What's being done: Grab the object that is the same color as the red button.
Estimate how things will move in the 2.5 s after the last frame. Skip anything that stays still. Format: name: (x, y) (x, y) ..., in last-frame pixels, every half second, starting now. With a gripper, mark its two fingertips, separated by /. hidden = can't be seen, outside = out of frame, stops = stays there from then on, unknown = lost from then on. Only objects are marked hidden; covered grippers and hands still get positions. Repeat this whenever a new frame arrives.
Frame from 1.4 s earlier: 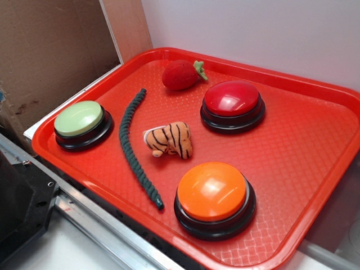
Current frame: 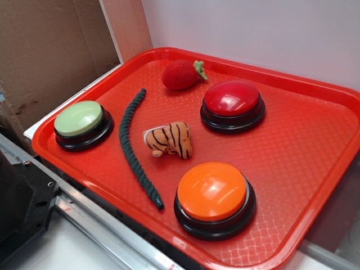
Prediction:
robot's right gripper: outside (138, 11)/(159, 26) (150, 42)/(168, 59) (156, 70)/(174, 88) (156, 76)/(168, 87) (155, 79)/(166, 89)

